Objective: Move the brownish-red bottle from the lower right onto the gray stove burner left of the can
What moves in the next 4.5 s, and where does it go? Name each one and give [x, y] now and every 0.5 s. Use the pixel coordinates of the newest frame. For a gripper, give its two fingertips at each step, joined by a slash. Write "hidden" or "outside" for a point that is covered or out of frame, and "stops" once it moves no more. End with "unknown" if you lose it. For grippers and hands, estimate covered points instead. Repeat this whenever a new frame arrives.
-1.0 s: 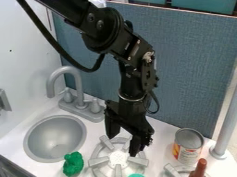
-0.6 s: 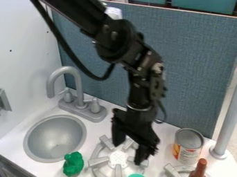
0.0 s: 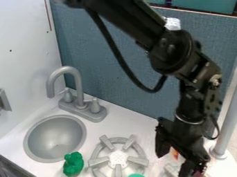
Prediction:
brownish-red bottle: [198, 174] [198, 174] [198, 174] [199, 175] [196, 175] [167, 164] [126, 146] [118, 143] [119, 147] [117, 147]
black robot gripper: [160, 157]/[181, 176] [174, 162]/[197, 176] [189, 168]/[215, 176] [193, 171]/[211, 176] [191, 172]/[203, 176] [161, 159]/[173, 164] [118, 137]/[130, 143] [112, 136]/[123, 141] [114, 139]/[125, 143] [112, 135]/[125, 141]

